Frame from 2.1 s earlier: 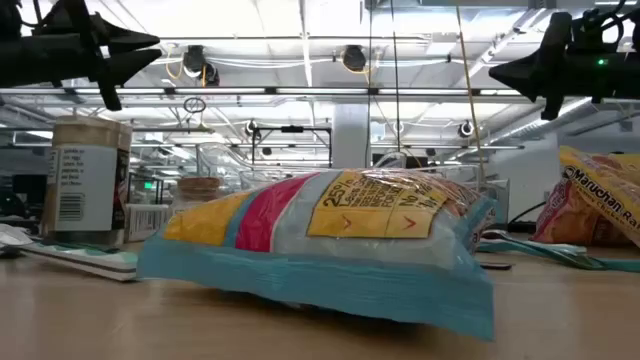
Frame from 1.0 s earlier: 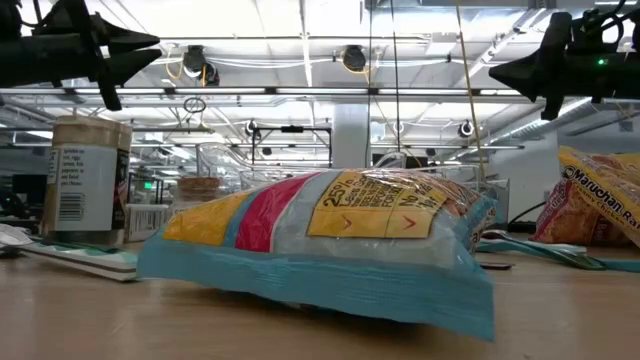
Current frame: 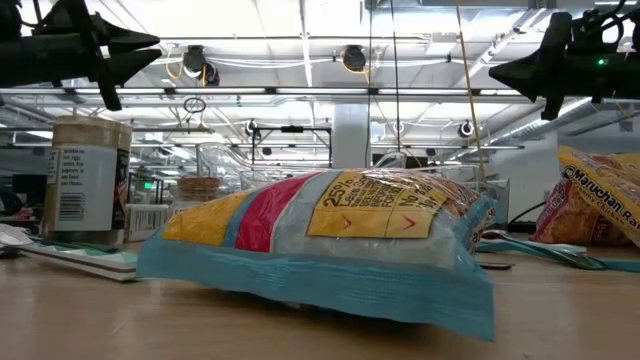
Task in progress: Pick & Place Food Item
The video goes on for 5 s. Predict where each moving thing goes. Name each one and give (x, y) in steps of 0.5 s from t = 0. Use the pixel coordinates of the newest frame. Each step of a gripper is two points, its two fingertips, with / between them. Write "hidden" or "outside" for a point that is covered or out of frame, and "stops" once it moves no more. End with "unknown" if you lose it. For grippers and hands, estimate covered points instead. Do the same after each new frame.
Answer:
robot's left gripper: (166, 52)/(164, 41) (166, 52)/(164, 41) (166, 52)/(164, 41) (162, 45)/(160, 32) (136, 10)/outside outside outside (236, 5)/outside (235, 34)/(240, 16) (248, 19)/outside (274, 22)/outside
robot's right gripper: (485, 89)/(485, 89) (485, 89)/(485, 89) (483, 60)/(483, 60) (437, 10)/(437, 10) (385, 39)/(385, 39) (373, 66)/(373, 66) (373, 65)/(373, 65) (373, 65)/(373, 65) (375, 35)/(373, 51) outside/(398, 30) (394, 8)/(393, 30)

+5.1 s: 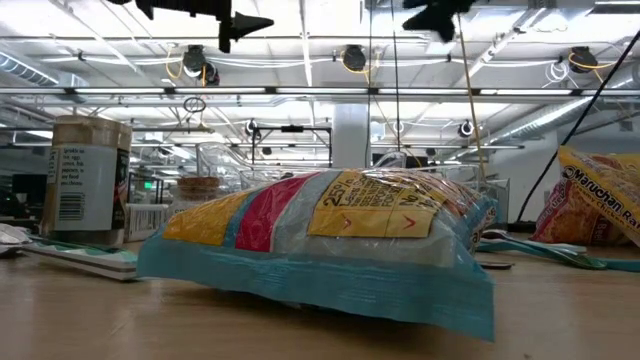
red ramen packet: (588, 205) (588, 205) (588, 205) (588, 205) (588, 205) (588, 205) (589, 206) (587, 199) (571, 170) (573, 161) (556, 138)
yellow ramen packet: (618, 196) (618, 196) (618, 196) (618, 196) (618, 196) (617, 199) (616, 205) (611, 204) (589, 192) (586, 184) (595, 197)
robot's left gripper: (277, 23)/outside (279, 23)/outside (284, 17)/outside (288, 12)/outside (287, 15)/outside (287, 16)/outside (286, 23)/outside stops
robot's right gripper: (410, 4)/(408, 23) (481, 21)/(474, 33) (485, 86)/(479, 92) (520, 99)/(506, 106) (574, 136)/(552, 142) (610, 156)/(582, 162) (618, 173)/(597, 174) (608, 171)/(607, 171) (568, 132)/(568, 132) (568, 127)/(568, 127) (536, 99)/(536, 99)

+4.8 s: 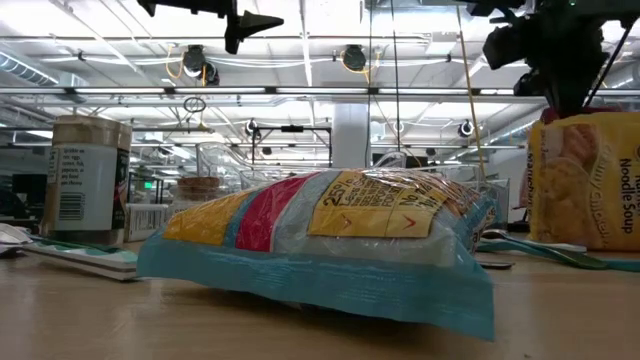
red ramen packet: (578, 159) (522, 107) (439, 76) (359, 33) (341, 18) (339, 19) (338, 22) (338, 22) (318, 7) (303, 1) (303, 0)
yellow ramen packet: (593, 182) (598, 220) stops
robot's left gripper: (286, 22)/outside (306, 36)/(308, 1) (312, 29)/outside (319, 18)/outside (331, 15)/outside (336, 5)/outside outside outside outside outside outside
robot's right gripper: (567, 119)/(567, 119) (504, 65)/(504, 65) (428, 37)/(428, 37) outside outside outside outside outside outside outside outside

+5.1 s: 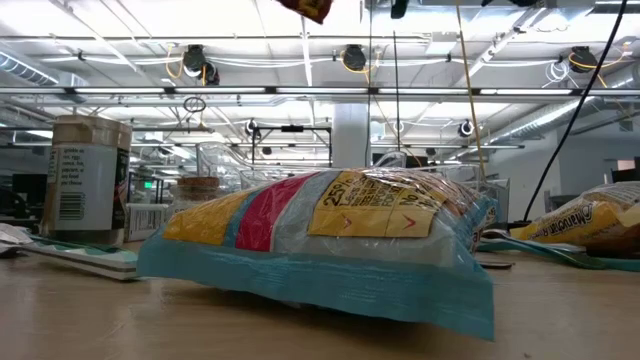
red ramen packet: (305, 0) (320, 0) (320, 0) (332, 0) (342, 3) (344, 6) (345, 5) (335, 7) (311, 11) (286, 14) (279, 39)
robot's left gripper: outside outside outside outside outside outside outside outside outside outside (267, 18)/(267, 18)

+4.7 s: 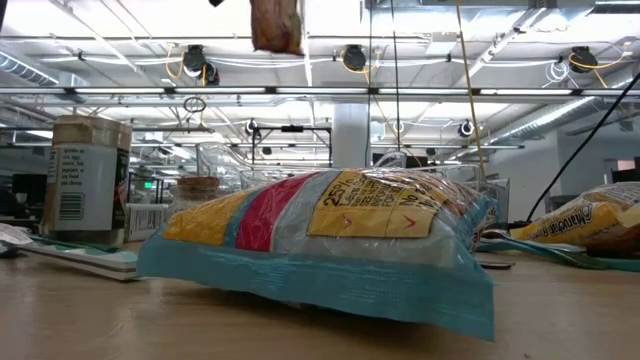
red ramen packet: (276, 15) (281, 55) (285, 94) (283, 120) (280, 139) (270, 144) (261, 155) (268, 166) (276, 181) (274, 192) (273, 197)
robot's left gripper: outside (273, 38)/(273, 38) (285, 70)/(285, 70) (288, 100)/(288, 100) (284, 111)/(284, 111) (265, 123)/(265, 123) (263, 130)/(263, 130) (272, 134)/(272, 134) (274, 154)/(274, 154) (274, 164)/(274, 164) (265, 174)/(266, 174)
robot's right gripper: outside outside outside/(441, 8) (436, 5)/(441, 12) (434, 26)/(440, 33) (428, 28)/(434, 35) (427, 30)/(433, 38) (422, 38)/(428, 45) (422, 39)/(428, 45) stops

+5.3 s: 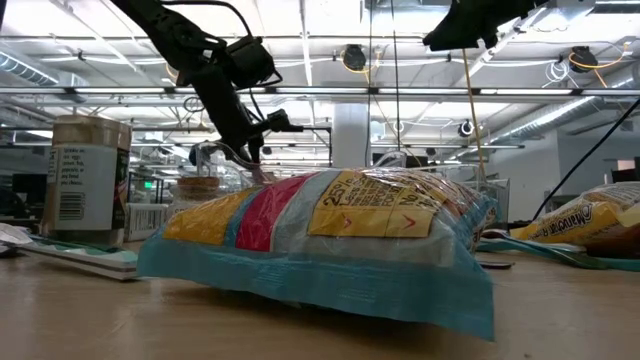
robot's left gripper: (263, 175)/(263, 175) (258, 179)/(261, 178) (246, 170)/(261, 163) (243, 170)/(259, 163) (247, 169)/(263, 162) (288, 101)/(302, 94) (308, 142)/(323, 133) (288, 179)/(306, 175) (273, 191)/(291, 189) (284, 189)/(298, 187) (286, 187)/(297, 187)
robot's right gripper: (423, 43)/(430, 49) (423, 43)/(430, 49) (422, 47)/(429, 53) (412, 58)/(418, 64) (408, 65)/(414, 72) (406, 64)/(412, 71) (408, 68)/(414, 76) (410, 71)/(415, 79) (411, 72)/(415, 79) (411, 72)/(415, 79) (413, 77)/(418, 83)

